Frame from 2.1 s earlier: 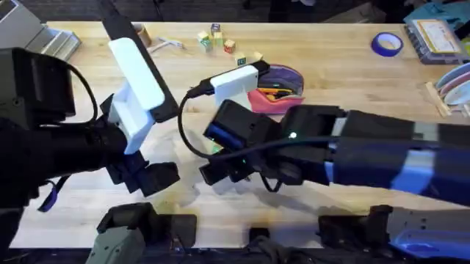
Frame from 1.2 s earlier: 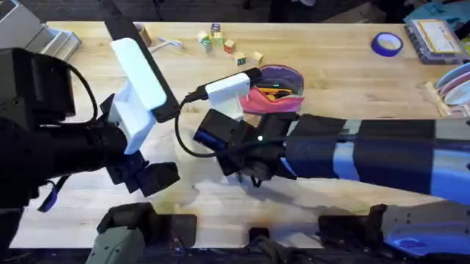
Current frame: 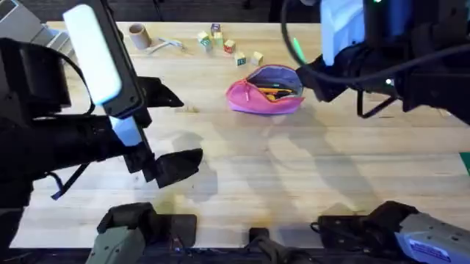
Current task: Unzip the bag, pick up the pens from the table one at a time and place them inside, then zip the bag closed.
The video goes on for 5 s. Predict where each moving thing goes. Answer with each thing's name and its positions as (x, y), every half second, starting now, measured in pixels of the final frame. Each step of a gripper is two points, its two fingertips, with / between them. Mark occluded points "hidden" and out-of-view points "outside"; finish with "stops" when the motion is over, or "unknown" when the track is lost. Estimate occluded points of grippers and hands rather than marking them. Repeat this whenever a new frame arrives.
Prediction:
green pen: (305, 65) hidden hidden hidden (273, 89) (273, 89) (273, 89) (273, 89) (273, 89) (273, 89) hidden
robot's left gripper: (183, 105)/(202, 147) (184, 104)/(203, 147) (184, 104)/(203, 147) (184, 104)/(203, 147) (184, 104)/(203, 147) (184, 104)/(203, 146) (187, 84)/(203, 118) (203, 82)/(211, 113) (209, 86)/(216, 114) stops
robot's right gripper: (304, 67)/(304, 67) (288, 85)/(288, 85) (271, 85)/(271, 84) (264, 86)/(263, 80) (265, 92)/(264, 59) (289, 89)/(310, 51) (295, 95)/(328, 56) (291, 92)/(331, 60) (268, 104)/(305, 81) (253, 98)/(289, 85) (245, 72)/(284, 74)

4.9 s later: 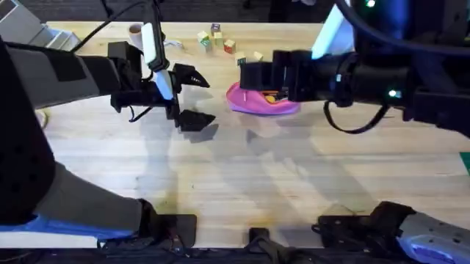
robot's left gripper: (209, 86)/(216, 114) (209, 86)/(216, 114) (209, 86)/(216, 114) (209, 86)/(216, 114) (209, 86)/(216, 114) (209, 86)/(216, 114) (209, 86)/(216, 114) (209, 86)/(216, 114) (209, 86)/(216, 114) (210, 84)/(216, 113) (219, 77)/(224, 108)
robot's right gripper: (246, 78)/(284, 80) (234, 78)/(274, 79) (235, 79)/(274, 80) (230, 88)/(268, 89) (219, 88)/(254, 89) (217, 86)/(251, 87) (231, 86)/(249, 87) (239, 85)/(246, 85) (243, 85)/(244, 85) (245, 73)/(245, 73) (243, 74)/(243, 74)

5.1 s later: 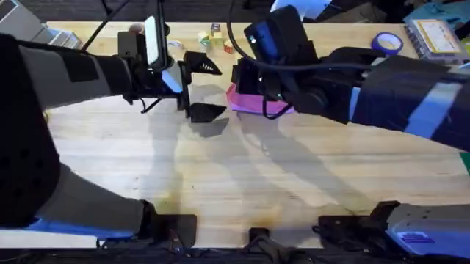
robot's left gripper: (221, 74)/(226, 106) (231, 68)/(237, 98) (235, 74)/(243, 101) (239, 77)/(245, 100) (242, 88)/(242, 88) stops
robot's right gripper: (243, 74)/(243, 74) (243, 74)/(243, 74) (243, 74)/(243, 74) (243, 74)/(243, 74) (245, 77)/(245, 77) (263, 75)/(263, 75) (296, 72)/(296, 72) (330, 68)/(330, 68) (338, 89)/(338, 89) (339, 88)/(339, 88) (336, 59)/(372, 67)

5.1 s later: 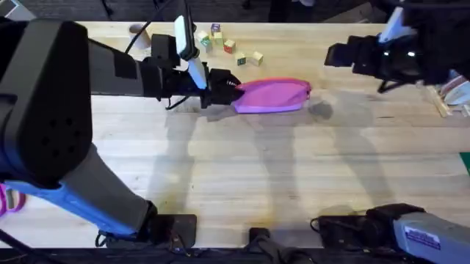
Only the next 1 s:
robot's left gripper: (245, 89)/(245, 89) (244, 81)/(246, 96) (243, 75)/(248, 103)
robot's right gripper: (338, 61)/(378, 69) (354, 60)/(400, 68) (354, 60)/(401, 68)

